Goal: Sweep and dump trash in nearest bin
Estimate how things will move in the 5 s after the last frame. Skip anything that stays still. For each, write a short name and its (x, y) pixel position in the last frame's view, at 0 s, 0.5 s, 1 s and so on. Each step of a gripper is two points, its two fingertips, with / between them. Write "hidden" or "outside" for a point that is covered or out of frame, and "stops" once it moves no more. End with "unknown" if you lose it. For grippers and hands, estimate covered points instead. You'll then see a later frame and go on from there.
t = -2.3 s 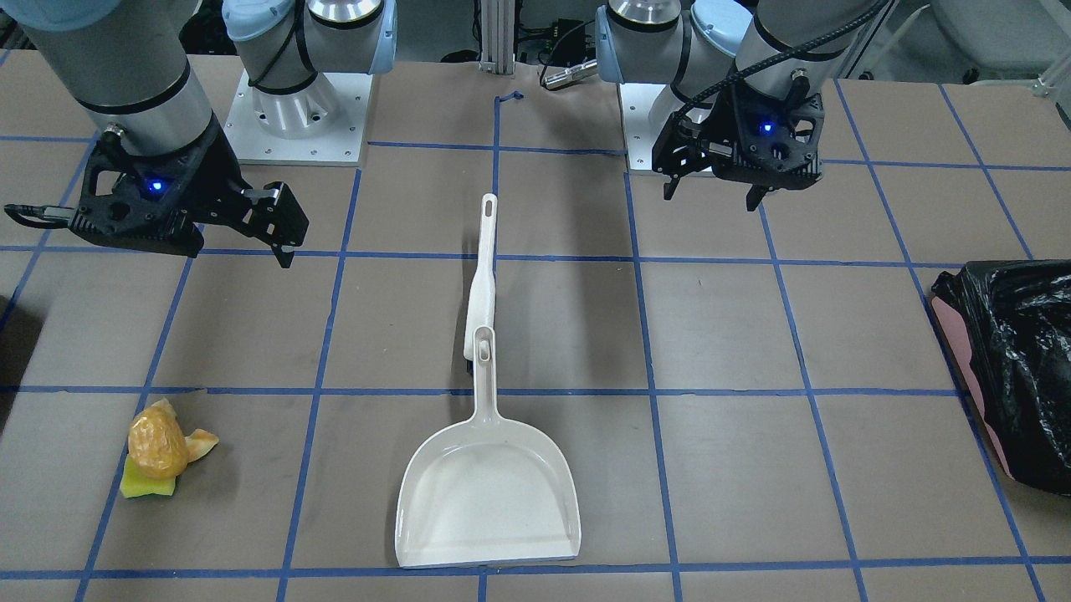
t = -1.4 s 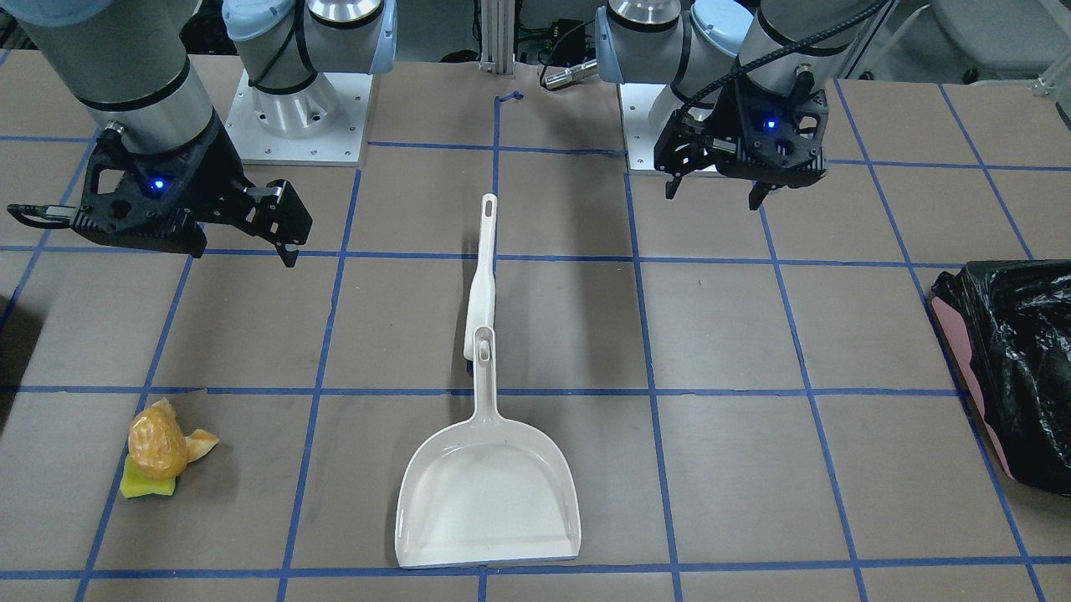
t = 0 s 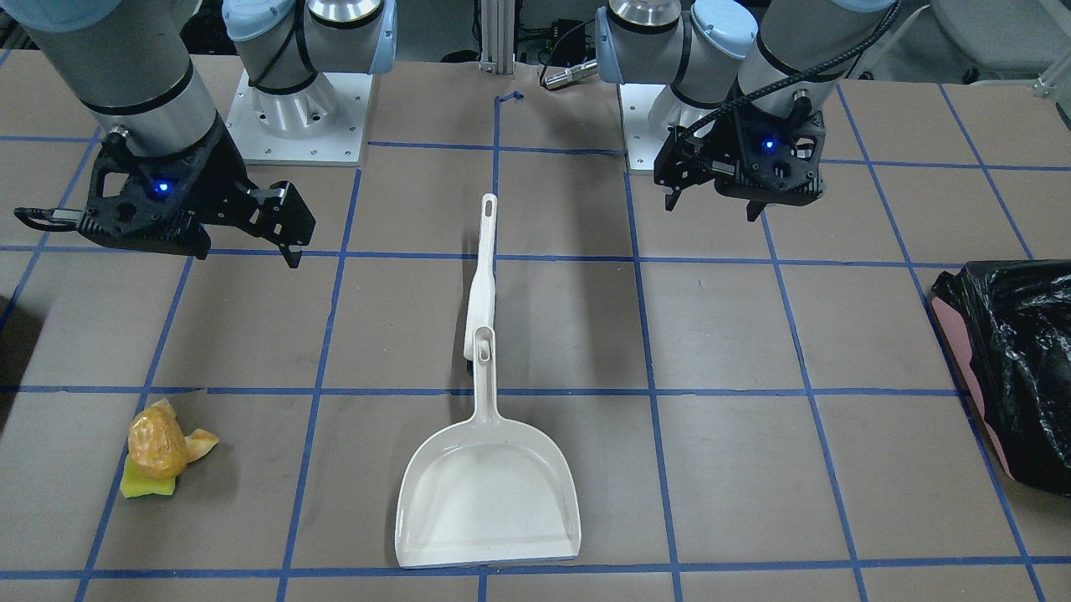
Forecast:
robot's left gripper: (746, 215)/(671, 206) (724, 218)/(654, 208) (677, 212)/(610, 198) (615, 210)/(552, 197) (569, 210)/(511, 200) (543, 210)/(487, 200) (523, 219)/(468, 207) (515, 224)/(463, 212) (509, 224)/(470, 215) (498, 223)/(482, 220) (505, 218)/(488, 216)
robot's right gripper: (297, 263)/(214, 255) (342, 295)/(259, 292) (424, 354)/(348, 350) (506, 388)/(436, 388) (515, 388)/(451, 393) (513, 381)/(452, 389) (510, 379)/(457, 386) (507, 376)/(459, 382) (502, 373)/(461, 378) (496, 375)/(468, 377) (493, 376)/(471, 378)

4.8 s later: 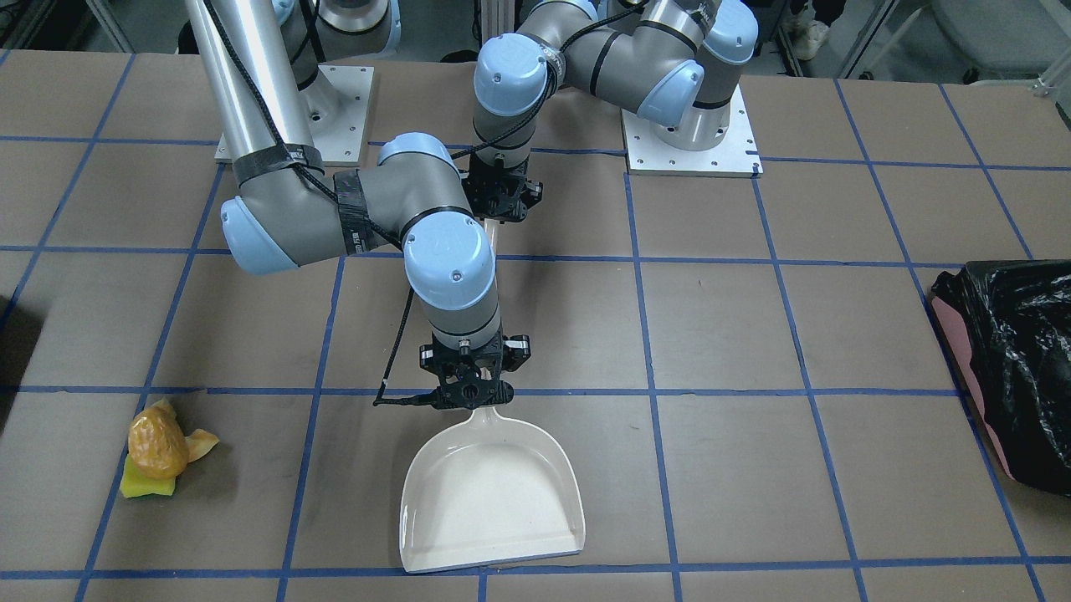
white dustpan: (490, 478) (423, 482) (355, 486) (273, 470) (185, 448) (98, 427) (54, 418) (28, 415) (36, 419) (46, 422) (61, 426)
white hand brush: (482, 289) (509, 304) (536, 318) (529, 337) (513, 358) (496, 378) (441, 400) (374, 422) (314, 430) (260, 436) (236, 433)
robot's left gripper: (502, 220)/(485, 218) (513, 219)/(496, 218) (535, 237)/(518, 237) (536, 249)/(518, 250) (529, 259)/(509, 260) (500, 279)/(480, 280) (432, 300)/(411, 302) (368, 329)/(348, 331) (304, 346)/(283, 349) (261, 347)/(240, 350) (238, 344)/(217, 347)
robot's right gripper: (493, 375)/(471, 378) (473, 380)/(449, 382) (372, 373)/(346, 378) (228, 355)/(199, 366) (106, 348)/(77, 364) (24, 332)/outside outside outside outside outside outside

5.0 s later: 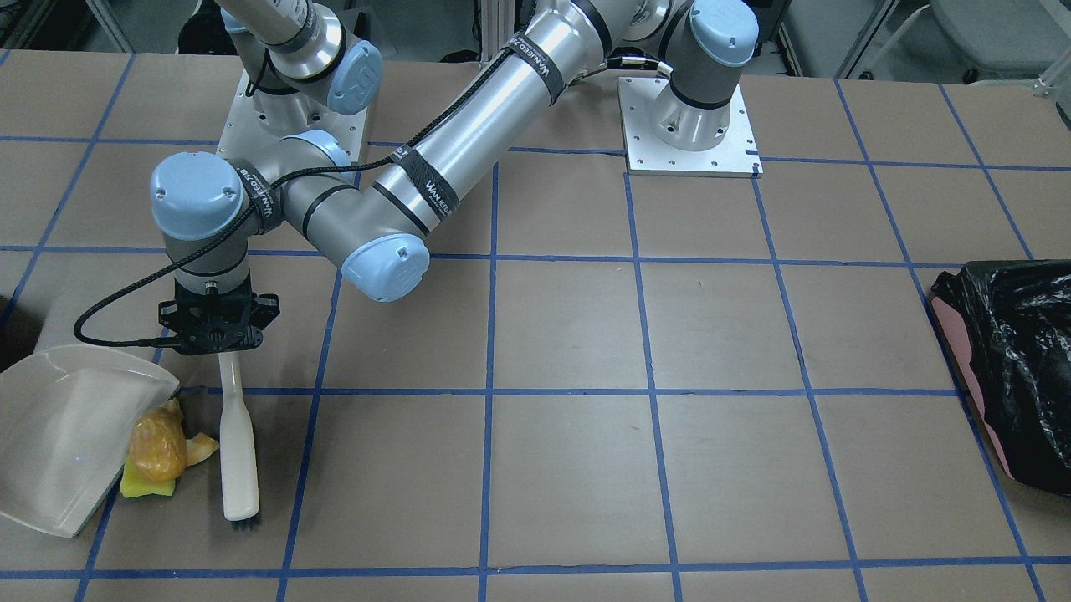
white hand brush: (238, 433) (206, 433) (168, 420) (129, 395) (103, 359) (84, 330) (70, 305) (87, 301) (118, 306) (141, 304) (163, 302)
orange-brown potato: (156, 445) (147, 447) (108, 468) (61, 491) (52, 480) (49, 474) (50, 474) (50, 475) (47, 477) (36, 479) (24, 481)
small croissant: (182, 436) (169, 422) (133, 422) (97, 430) (104, 431) (107, 432) (107, 433) (106, 434) (101, 435) (90, 438) (79, 440)
yellow-green sponge: (149, 477) (148, 481) (136, 483) (121, 478) (115, 457) (106, 434) (96, 410) (107, 407) (122, 412) (116, 408) (110, 405)
robot's left gripper: (239, 344)/(218, 347) (214, 346)/(193, 347) (175, 337)/(153, 338) (135, 310)/(113, 310) (103, 275)/(79, 274) (79, 239)/(54, 238) (56, 209)/(29, 208) (72, 224)/(47, 224) (90, 219)/(68, 221) (89, 189)/(68, 191) (116, 191)/(93, 192)

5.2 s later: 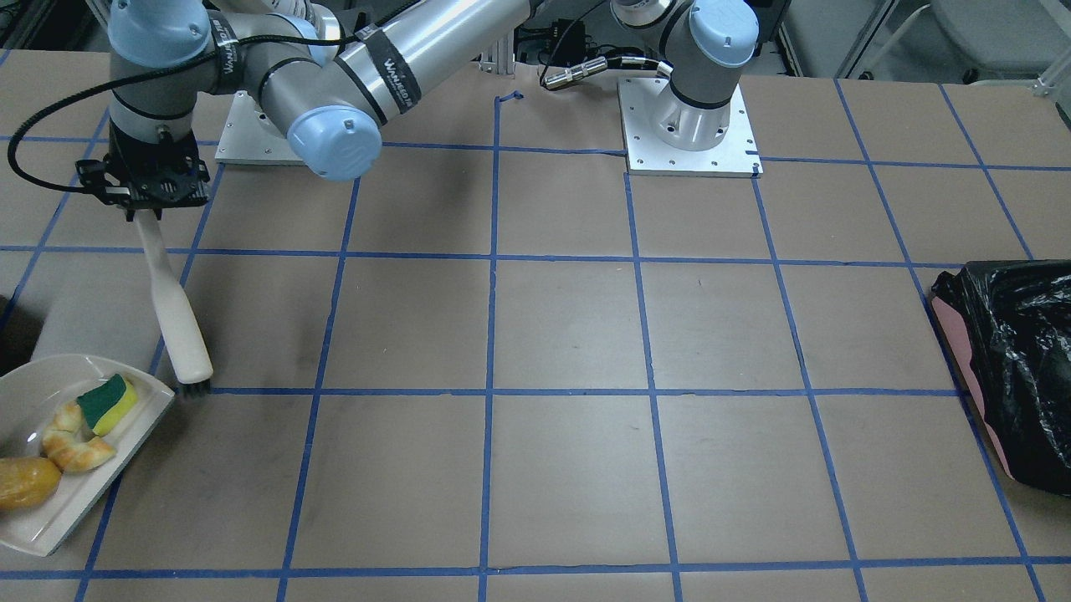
white dustpan: (47, 438) (23, 386) (0, 338) hidden hidden hidden hidden hidden hidden hidden hidden
white hand brush: (174, 301) (275, 351) (373, 395) (428, 344) (476, 296) (482, 281) stops
robot's left gripper: (153, 218)/(130, 220) (256, 270)/(233, 272) (369, 295)/(349, 297) (445, 254)/(426, 254) (486, 216)/(469, 215) (496, 203)/(479, 202) (505, 205)/(488, 204) stops

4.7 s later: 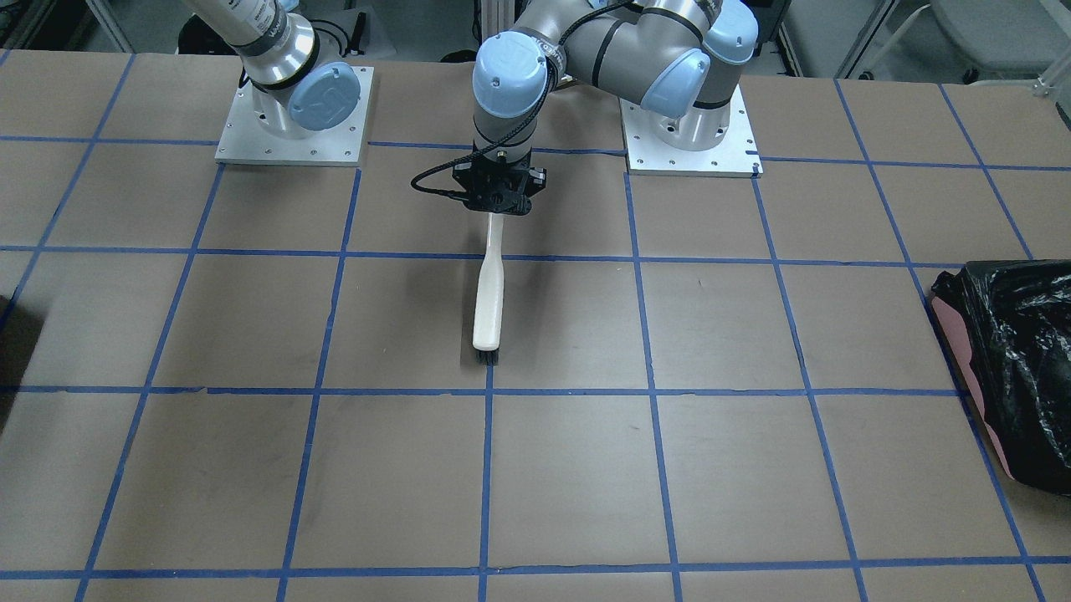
white dustpan: hidden hidden hidden (15, 466) (72, 512) (205, 499) (340, 477) (463, 456) (477, 453) (482, 464) (485, 473)
robot's left gripper: (506, 205)/(490, 203) (510, 205)/(490, 203) (518, 208)/(480, 204) (560, 208)/(497, 205) (683, 242)/(611, 251) (762, 262)/(688, 264) (779, 266)/(704, 269) (789, 270)/(712, 267) (787, 269)/(710, 263) (781, 261)/(703, 254) (777, 247)/(700, 239)
robot's right gripper: outside outside outside outside outside (249, 417)/(218, 426) (407, 387)/(381, 390) (481, 348)/(458, 348) (491, 349)/(468, 349) (495, 363)/(472, 364) (494, 368)/(471, 369)

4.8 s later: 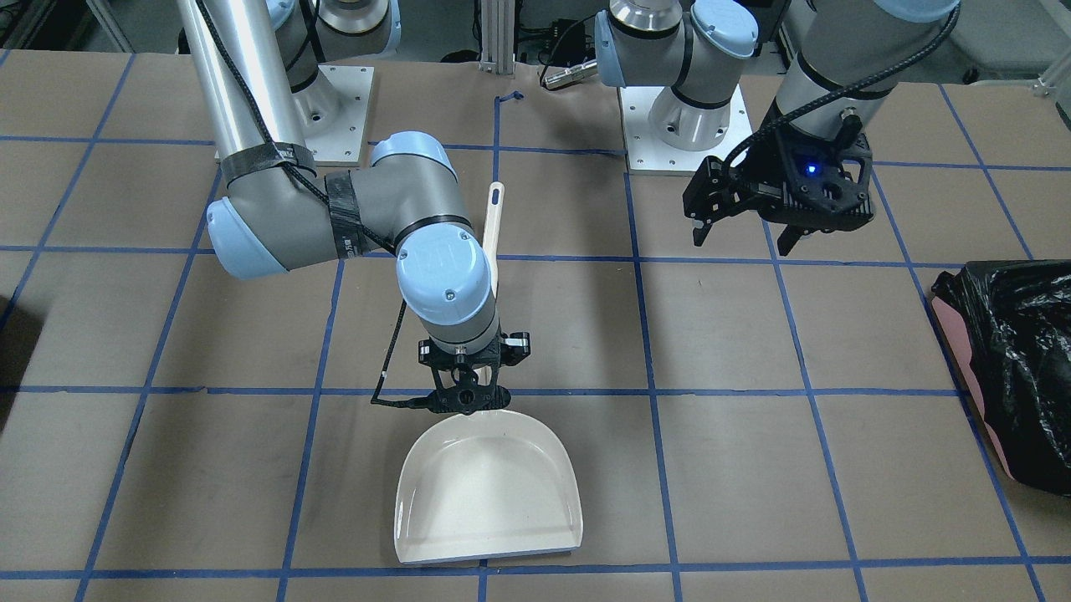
robot's left gripper: (778, 250)/(701, 243) (776, 245)/(699, 237) (776, 243)/(699, 235) (778, 230)/(699, 221) (772, 209)/(695, 199) stops

